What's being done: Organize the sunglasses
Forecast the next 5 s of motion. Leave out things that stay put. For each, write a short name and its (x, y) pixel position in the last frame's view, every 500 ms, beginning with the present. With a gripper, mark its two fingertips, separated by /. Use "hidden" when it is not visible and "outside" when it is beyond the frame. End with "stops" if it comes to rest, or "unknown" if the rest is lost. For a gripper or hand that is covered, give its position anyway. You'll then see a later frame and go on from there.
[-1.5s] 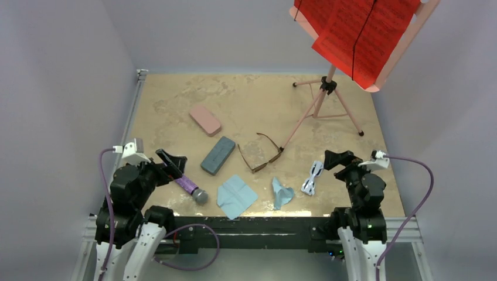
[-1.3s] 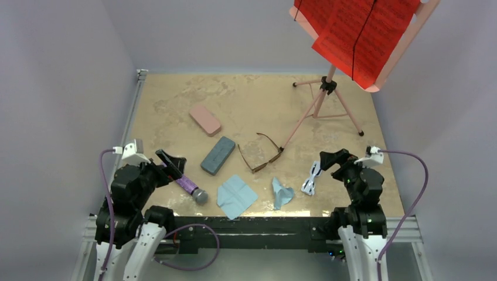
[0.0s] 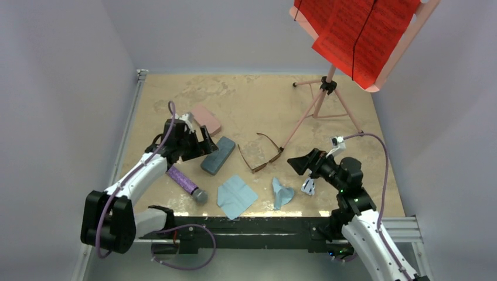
grey-blue glasses case with green lining: (218, 155) (218, 155) (218, 155) (224, 155) (235, 153) (245, 159) (251, 167) (251, 170) (252, 174) (258, 189) (257, 188)
robot's left gripper: (199, 154)/(217, 149) (207, 154)/(226, 153) (207, 156)/(227, 157) (211, 155)/(228, 157) (216, 147)/(232, 148) (245, 166)/(248, 165) (252, 171)/(251, 168) (252, 171)/(249, 169) (250, 171)/(246, 170) (239, 160)/(243, 156) (227, 164)/(236, 164)
robot's right gripper: (288, 160)/(301, 160) (287, 160)/(299, 159) (289, 157)/(300, 158) (289, 157)/(301, 157) (285, 163)/(294, 160) (267, 176)/(271, 166) (252, 163)/(258, 158) (249, 163)/(253, 159) (255, 173)/(257, 166) (261, 185)/(258, 175) (258, 181)/(257, 175)

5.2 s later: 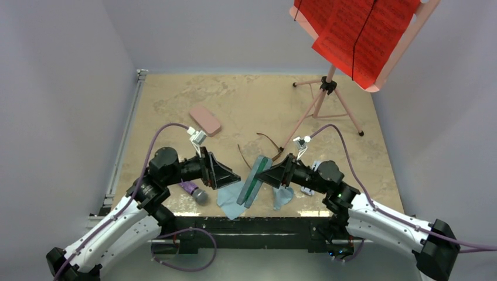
grey-blue glasses case with green lining: (254, 181) (252, 181) (250, 185) (247, 189) (241, 184) (220, 165) (212, 156) (210, 152) stops
robot's left gripper: (232, 171)/(240, 177) (237, 175)/(251, 184) (228, 169)/(246, 176) (234, 173)/(246, 179) (234, 173)/(236, 174) (208, 152)/(211, 153) (207, 141)/(210, 143) (207, 136)/(214, 145) (203, 128)/(219, 143) (191, 147)/(214, 150) (207, 155)/(228, 157)
robot's right gripper: (256, 175)/(259, 172) (253, 174)/(258, 173) (253, 176)/(257, 173) (256, 190)/(253, 182) (257, 181)/(260, 173) (273, 167)/(288, 167) (273, 169)/(289, 168) (275, 168)/(290, 167) (274, 170)/(291, 169) (256, 180)/(274, 176) (253, 179)/(272, 175)

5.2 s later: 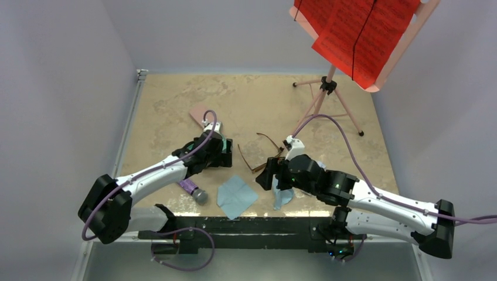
robot's left gripper: (210, 157)/(231, 159) (217, 164)/(237, 165) (220, 164)/(240, 165) (220, 159)/(240, 159) (224, 171)/(241, 173) (211, 194)/(229, 193) (210, 195)/(228, 193) (211, 195)/(229, 193) (211, 195)/(229, 194) (215, 195)/(233, 196) (233, 203)/(249, 210)
robot's right gripper: (257, 178)/(275, 175) (262, 177)/(280, 175) (263, 177)/(281, 175) (263, 177)/(281, 175) (253, 193)/(271, 188) (244, 195)/(256, 194) (248, 199)/(258, 198) (253, 195)/(261, 195) (255, 194)/(257, 194) (257, 190)/(257, 190) (260, 184)/(260, 184)

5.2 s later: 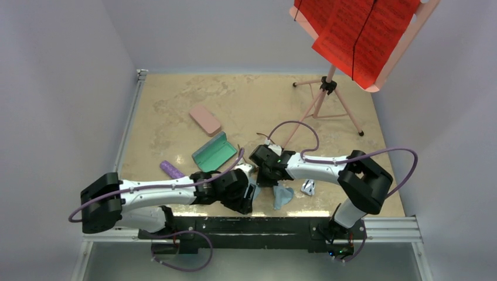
robot's left gripper: (239, 205)/(251, 210) (238, 209)/(245, 212) (241, 210)/(246, 212) (242, 210)/(245, 211) (241, 213)/(241, 213) (242, 216)/(242, 216) (244, 220)/(244, 220) (230, 199)/(230, 199) (229, 204)/(229, 204) (237, 212)/(237, 212) (232, 212)/(239, 216)

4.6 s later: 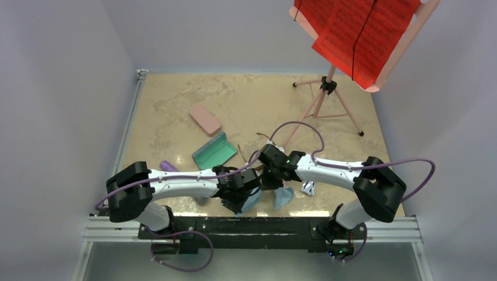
larger light blue cleaning cloth: (245, 196) (248, 198) (248, 200) (248, 201) (249, 201) (245, 202) (241, 203) (240, 203) (235, 195) (227, 178) (219, 158)
robot's left gripper: (237, 212)/(237, 212) (230, 210)/(242, 216) (222, 212)/(241, 214) (228, 211)/(235, 209) (236, 207)/(236, 207) (225, 208)/(225, 208) (224, 208)/(224, 208) (225, 208)/(225, 208) (223, 204)/(223, 204) (216, 180)/(216, 180) (210, 165)/(210, 165)
robot's right gripper: (262, 188)/(262, 188) (260, 189)/(262, 189) (257, 185)/(265, 184) (255, 185)/(263, 183) (256, 184)/(264, 183) (254, 191)/(260, 189) (249, 195)/(255, 193) (247, 195)/(250, 194) (245, 190)/(245, 190) (231, 161)/(231, 161) (225, 144)/(225, 144)

